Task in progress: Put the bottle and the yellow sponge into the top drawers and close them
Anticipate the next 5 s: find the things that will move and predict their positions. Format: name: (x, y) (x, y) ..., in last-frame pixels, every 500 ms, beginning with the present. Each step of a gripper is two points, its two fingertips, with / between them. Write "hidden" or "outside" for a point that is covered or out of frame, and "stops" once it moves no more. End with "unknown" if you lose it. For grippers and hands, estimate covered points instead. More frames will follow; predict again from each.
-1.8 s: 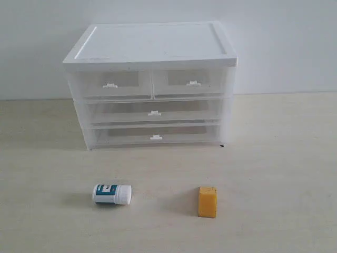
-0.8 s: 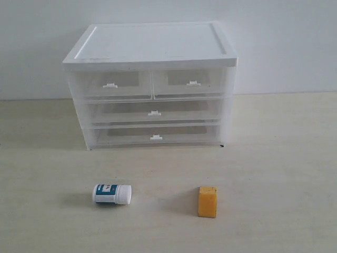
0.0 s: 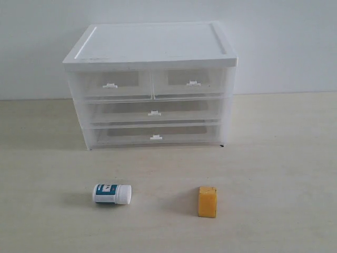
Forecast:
robot's left gripper: outside outside (65, 101)/(66, 100) (88, 85)/(89, 84) (82, 77)/(83, 76) (90, 87)/(91, 86) (92, 85)/(93, 84) (93, 85)/(94, 84) (96, 89)/(97, 88) stops
robot's right gripper: outside outside outside outside (248, 116)/(248, 116) (216, 98)/(216, 98) (206, 90)/(206, 93) (197, 75)/(197, 93) (186, 70)/(187, 87) (182, 81)/(183, 86) (182, 89)/(182, 90)

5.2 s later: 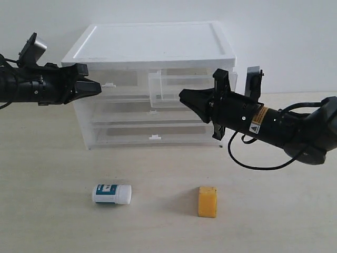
small clear plastic drawer: (190, 86) (190, 87) (190, 87) (189, 86) (189, 85) (189, 85) (189, 84) (188, 86) (188, 90) (188, 95) (189, 101)
robot's right gripper: (182, 95)/(182, 95) (186, 113)/(186, 113) (194, 100)/(196, 109) (198, 79)/(199, 95) (192, 82)/(193, 94) (194, 85)/(196, 95) (194, 83)/(195, 92) (193, 93)/(193, 93) (192, 98)/(192, 98) (195, 111)/(195, 111) (199, 117)/(199, 117)

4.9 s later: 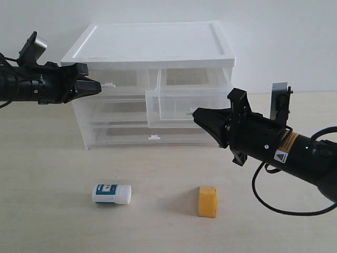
yellow sponge: (207, 202) (207, 202) (207, 202) (207, 202) (207, 203) (207, 204) (207, 204) (209, 205) (219, 209) (206, 190) (185, 98)
small clear plastic drawer: (189, 100) (191, 104) (192, 107) stops
robot's right gripper: (197, 115)/(197, 115) (200, 120)/(200, 123) (178, 131)/(189, 145) (182, 172)/(198, 179) (185, 197)/(206, 193) (200, 194)/(229, 191) (192, 203)/(220, 201) (199, 205)/(216, 203) (211, 211)/(227, 207) (203, 203)/(220, 197) (177, 103)/(198, 99)

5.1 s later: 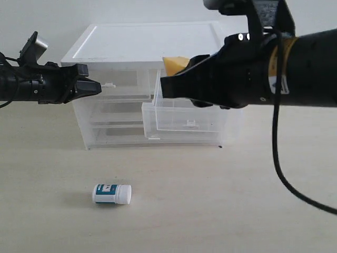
yellow sponge: (181, 76) (188, 84) (185, 117) (185, 117) (185, 117) hidden (187, 98) (186, 93) (185, 85) (185, 81) (185, 81)
small clear plastic drawer: (192, 107) (192, 107) (193, 108) (193, 108) (193, 104) (192, 97) (192, 94) (191, 91) (189, 84) (187, 82) (187, 82)
robot's right gripper: (177, 85)/(197, 82) (187, 86)/(204, 85) (191, 74)/(223, 73) (190, 126)/(225, 122) (182, 124)/(212, 119) (178, 91)/(207, 90) (180, 105)/(213, 101) (181, 113)/(208, 109) (177, 73)/(204, 73) (176, 49)/(204, 52) (198, 89)/(210, 85)

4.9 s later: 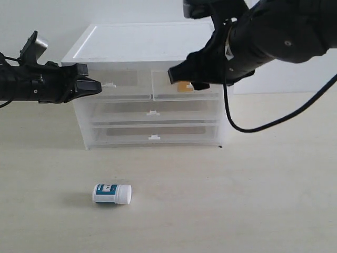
small clear plastic drawer: (113, 83) (113, 83) (113, 83) (113, 83) (113, 83) (113, 83) (113, 83) (113, 83) (112, 84) (109, 89) (105, 95)
white plastic drawer cabinet: (151, 85) (151, 85) (151, 85) (151, 85) (151, 85) (151, 85) (151, 85) (151, 85) (151, 85) (149, 86) (144, 89)
robot's left gripper: (98, 89)/(99, 88) (107, 85)/(107, 84) (105, 79)/(105, 78) (102, 88)/(103, 88) (115, 104)/(116, 103) (105, 109)/(109, 91) (106, 95)/(109, 77) (107, 90)/(108, 84) (107, 90)/(107, 88) (103, 97)/(103, 96) (97, 111)/(98, 110)
robot's right gripper: (192, 79)/(220, 72) (207, 94)/(228, 90) (186, 88)/(201, 86) (186, 91)/(201, 89) (186, 93)/(201, 91) (187, 95)/(203, 92) (186, 94)/(201, 92) (186, 93)/(201, 91) stops

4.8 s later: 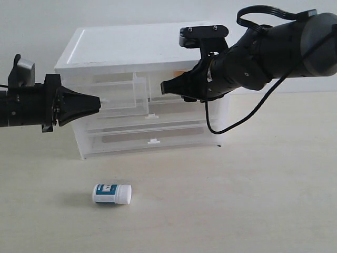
yellow sponge: (182, 81) (179, 82) (176, 82) (176, 82) (175, 82) (170, 82) (167, 81) stops
small clear plastic drawer: (185, 82) (182, 82) (180, 83) (180, 83) (178, 83) (172, 82) (169, 81) stops
small clear plastic drawer: (106, 94) (104, 96) (102, 97) (102, 96) (101, 97) (96, 96) (93, 98) (91, 105) (90, 109) (85, 111) (82, 112)
white plastic drawer cabinet: (145, 89) (142, 89) (138, 90) (138, 90) (137, 90) (133, 88) (132, 87) stops
robot's left gripper: (99, 106)/(99, 104) (96, 112)/(97, 111) (95, 111)/(96, 110) (95, 109)/(96, 108) (95, 111)/(96, 110) (89, 110)/(90, 108) (88, 117)/(89, 116) (84, 132)/(85, 130) (84, 139)/(85, 138) (85, 147)/(94, 139) (81, 167)/(91, 163)
robot's right gripper: (184, 92)/(199, 91) (175, 96)/(190, 95) (170, 99)/(185, 95) (164, 87)/(181, 85) (147, 79)/(163, 78) (135, 76)/(151, 76) (136, 75)/(151, 76) (135, 74)/(151, 75) (136, 75)/(151, 76) (145, 80)/(160, 79) (165, 87)/(181, 85)

